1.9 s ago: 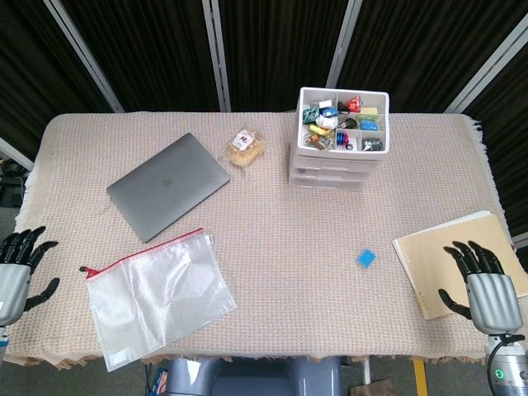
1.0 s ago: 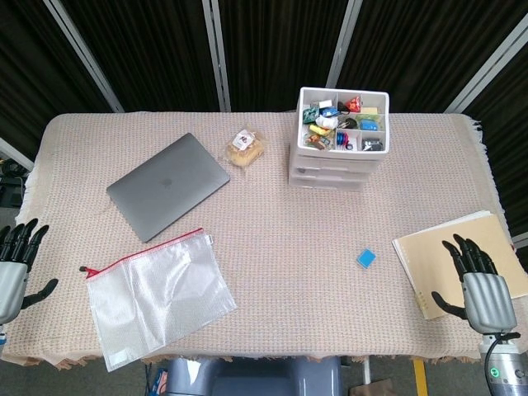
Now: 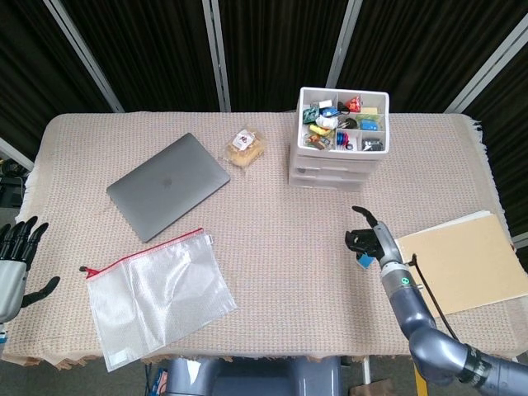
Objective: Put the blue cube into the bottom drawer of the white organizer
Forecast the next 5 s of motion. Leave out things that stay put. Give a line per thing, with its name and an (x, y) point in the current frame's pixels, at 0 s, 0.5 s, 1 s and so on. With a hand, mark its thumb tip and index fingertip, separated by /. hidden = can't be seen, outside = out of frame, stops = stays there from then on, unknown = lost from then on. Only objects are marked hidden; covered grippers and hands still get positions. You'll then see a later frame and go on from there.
clear plastic drawer: (327, 175) (327, 175) (327, 175) (327, 175) (327, 175) (327, 175) (326, 176) (323, 181) (319, 191) (318, 198) (318, 198)
right hand: (347, 234)/(353, 208) (325, 217)/(330, 202) (317, 211)/(322, 200) (315, 205)/(321, 195) (315, 198)/(320, 190) (317, 192)/(317, 186) (316, 192)/(315, 186) (313, 197)/(311, 192) (309, 208)/(306, 203) (302, 219)/(303, 212) (291, 230)/(298, 217)

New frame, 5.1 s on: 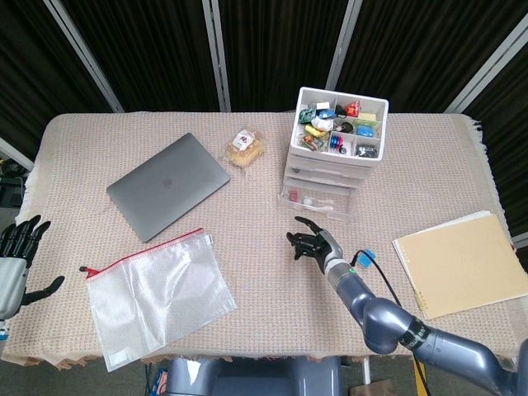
blue cube: (366, 258) hidden (366, 258) (366, 258) (366, 258) (366, 258) (366, 258) (366, 259) (364, 257) (355, 236) (346, 215)
right hand: (288, 233)/(296, 218) (332, 262)/(341, 229) (378, 283)/(383, 233) (371, 276)/(376, 235) (362, 274)/(365, 241) (363, 275)/(365, 242) (365, 273)/(367, 245) (365, 270)/(366, 248) (363, 268)/(363, 246) (353, 248)/(355, 225) (345, 227)/(347, 204)

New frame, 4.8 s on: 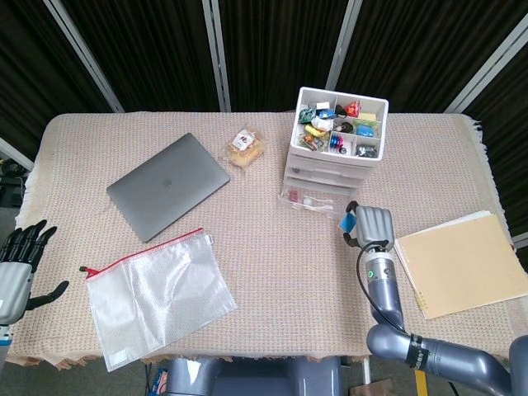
blue cube: (347, 222) (345, 205) (346, 202) (343, 204) (341, 205) (341, 205) (341, 205) (341, 205) (341, 205) (341, 205) (344, 194)
clear plastic drawer: (318, 198) (318, 198) (318, 198) (318, 198) (318, 198) (318, 198) (318, 198) (318, 198) (318, 198) (318, 198) (320, 187)
right hand: (346, 233)/(348, 210) (343, 217)/(346, 195) (343, 213)/(347, 191) (344, 213)/(348, 189) (341, 222)/(341, 194) (342, 230)/(330, 205) (334, 230)/(311, 210) (332, 229)/(303, 211) (338, 230)/(307, 211) (345, 232)/(311, 211) (357, 227)/(324, 203)

